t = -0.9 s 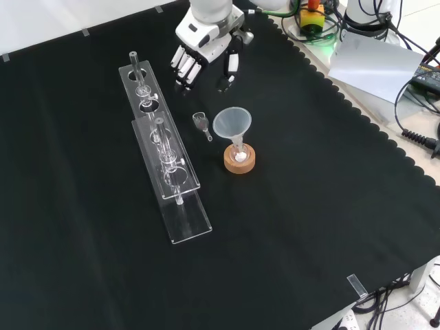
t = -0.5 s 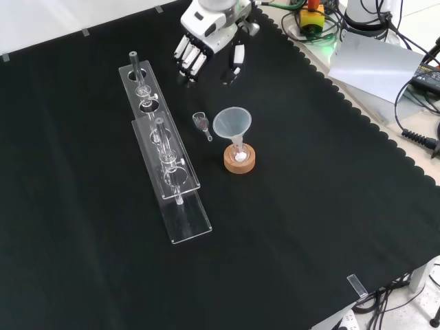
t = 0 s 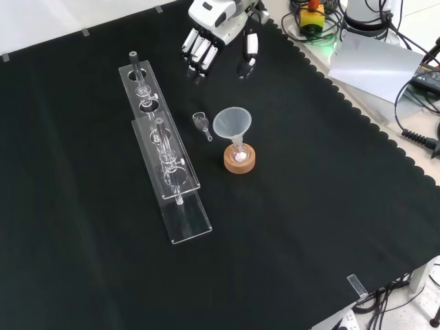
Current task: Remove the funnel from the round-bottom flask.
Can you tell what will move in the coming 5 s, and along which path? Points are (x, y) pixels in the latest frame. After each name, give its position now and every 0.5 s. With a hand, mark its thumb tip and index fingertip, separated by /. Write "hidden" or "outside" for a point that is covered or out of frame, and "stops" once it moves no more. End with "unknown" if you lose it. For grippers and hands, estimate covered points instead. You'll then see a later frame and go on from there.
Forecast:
translucent plastic funnel: (234, 126) (234, 126) (234, 126) (234, 126) (234, 126) (234, 126) (234, 126) (234, 126) (235, 125) (237, 121) (237, 110)
five-fingered robot hand: (241, 76)/(197, 82) (255, 87)/(206, 99) (269, 98)/(214, 115) (272, 106)/(214, 126) (263, 113)/(207, 135) (259, 118)/(205, 140) (260, 121)/(208, 145) (258, 121)/(211, 148) (258, 119)/(214, 146) (259, 116)/(215, 141) (259, 109)/(214, 129)

